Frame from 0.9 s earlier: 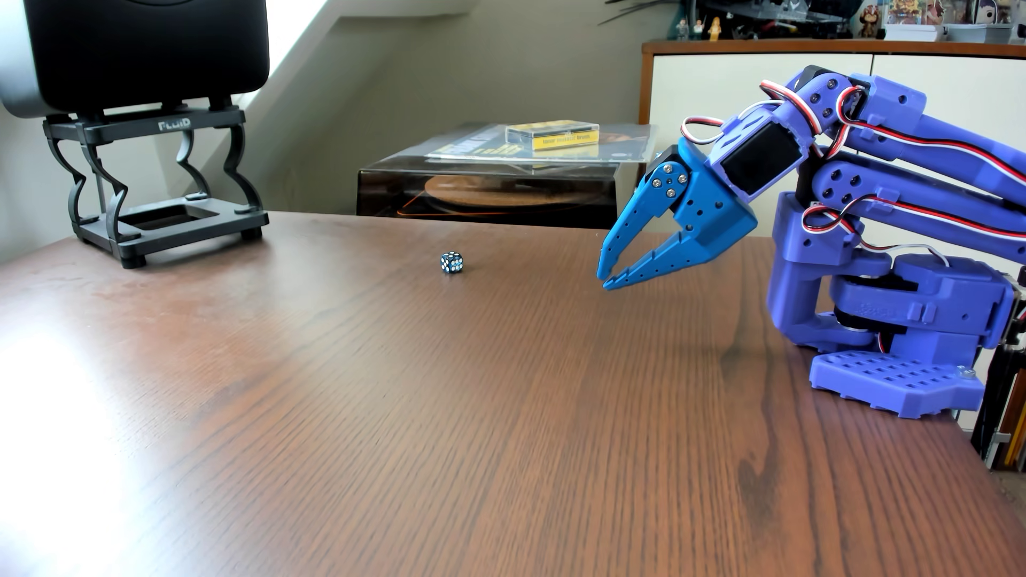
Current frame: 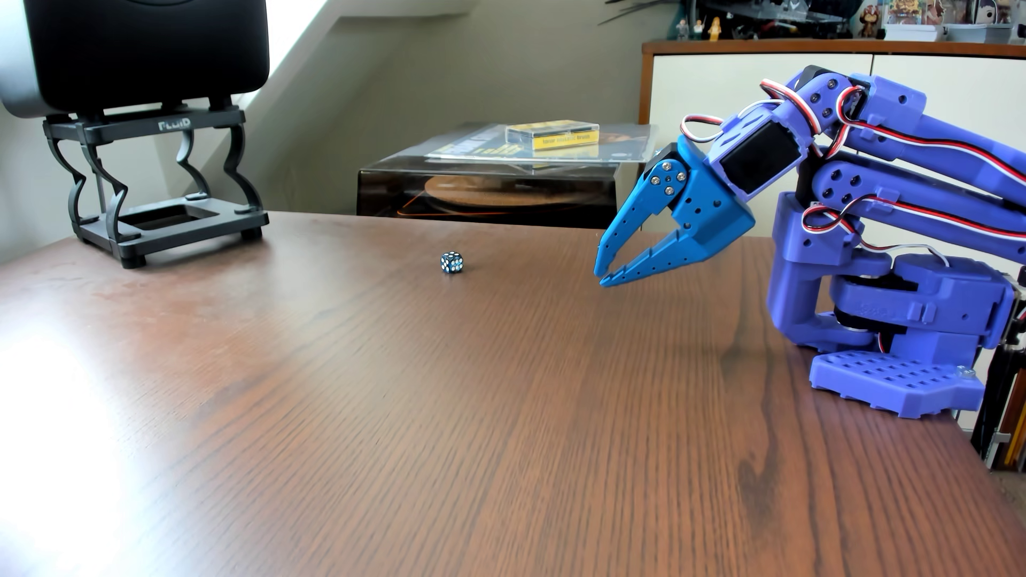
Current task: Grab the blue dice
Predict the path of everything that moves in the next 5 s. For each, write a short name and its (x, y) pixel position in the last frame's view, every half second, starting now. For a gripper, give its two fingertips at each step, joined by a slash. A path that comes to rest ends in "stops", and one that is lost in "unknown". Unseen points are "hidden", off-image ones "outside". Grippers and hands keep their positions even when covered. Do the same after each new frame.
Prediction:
blue dice: (452, 263) (452, 263) (452, 263) (452, 263) (452, 263) (452, 263) (452, 263) (452, 263) (452, 263) (459, 263) (474, 264)
robot gripper: (598, 276)/(603, 285) (598, 276)/(603, 285) (598, 271)/(603, 280) (493, 197)/(514, 214) (446, 184)/(480, 206) (450, 212)/(493, 230) (438, 223)/(494, 244) (424, 235)/(500, 273) (419, 244)/(507, 289) (435, 255)/(516, 288) (459, 272)/(517, 285)

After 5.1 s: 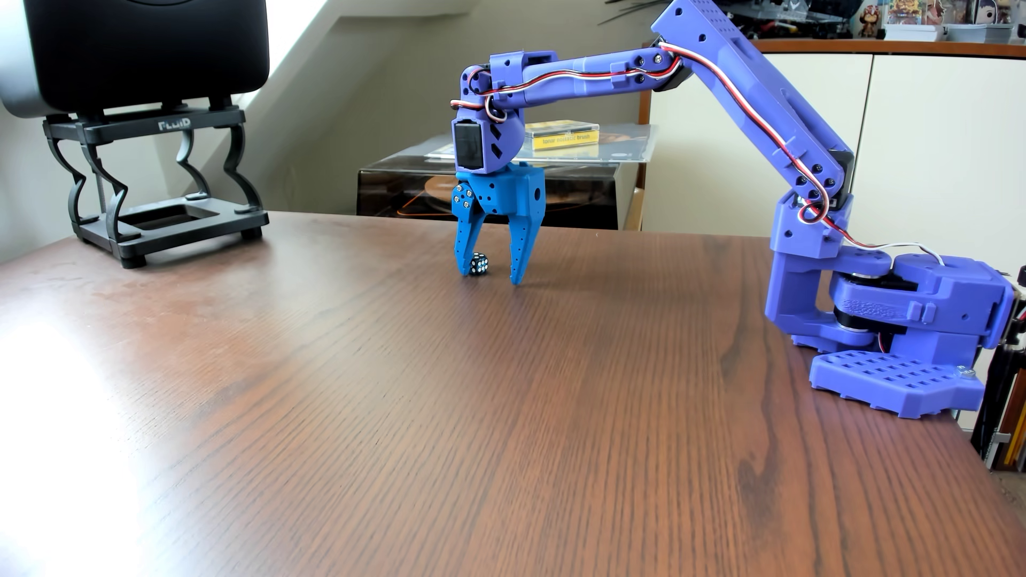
blue dice: (478, 264) (476, 263) (476, 263) (492, 269) (481, 226) hidden hidden hidden (314, 308) (255, 302) (195, 296)
robot gripper: (465, 276)/(516, 284) (451, 248)/(497, 263) (462, 264)/(510, 277) (484, 268)/(508, 277) (478, 226)/(497, 236) outside outside outside (547, 47)/(606, 130) (570, 135)/(612, 192) (594, 223)/(617, 253)

